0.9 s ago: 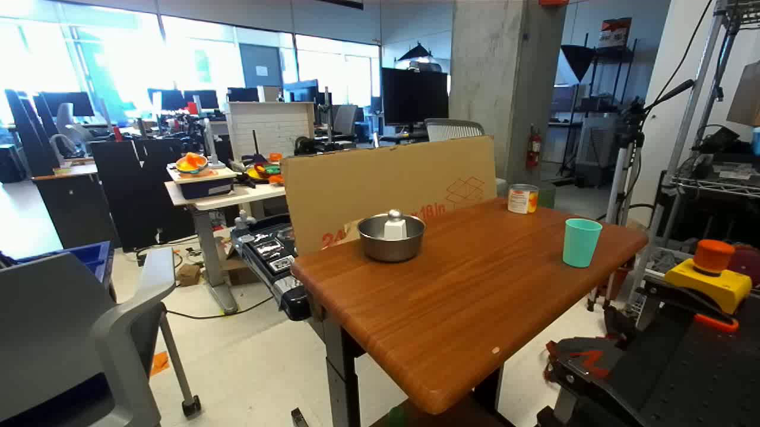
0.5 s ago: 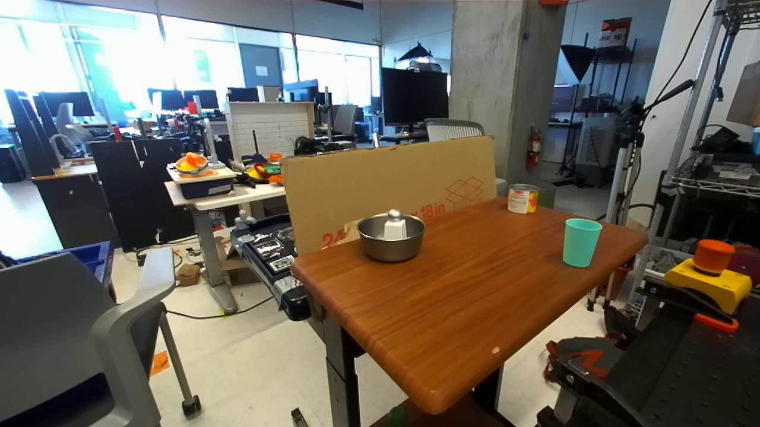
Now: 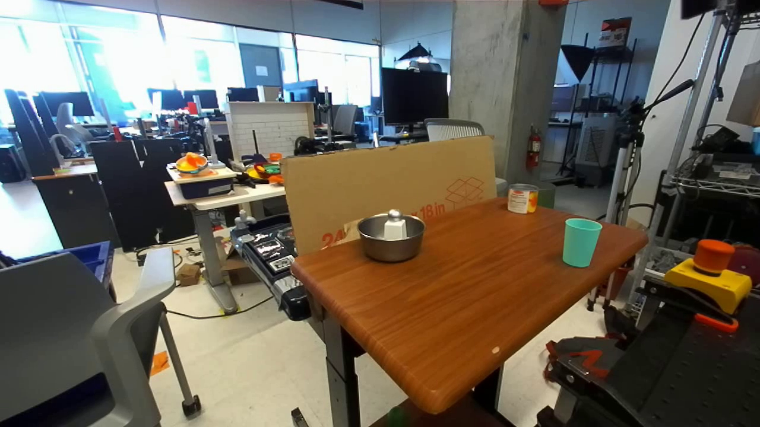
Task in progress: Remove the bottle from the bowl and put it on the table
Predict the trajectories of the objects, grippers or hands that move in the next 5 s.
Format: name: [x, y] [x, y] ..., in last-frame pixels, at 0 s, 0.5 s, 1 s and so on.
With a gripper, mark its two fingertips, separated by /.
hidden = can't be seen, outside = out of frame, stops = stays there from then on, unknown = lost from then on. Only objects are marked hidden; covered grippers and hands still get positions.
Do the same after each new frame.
white bottle with silver cap: [395, 232] [395, 232] [395, 232] [395, 232] [395, 232] [395, 232] [391, 213] [382, 166] [454, 203] [490, 253] [491, 263]
gripper: [751, 13]/[701, 17] [584, 101]/[531, 111] [479, 144]/[423, 153] [442, 170]/[389, 177] [425, 195]/[373, 203] [410, 216]/[376, 222] [394, 209]/[376, 211] [391, 148]/[371, 149] [463, 185]/[441, 190] [497, 234]/[476, 242] [495, 243]/[475, 253]

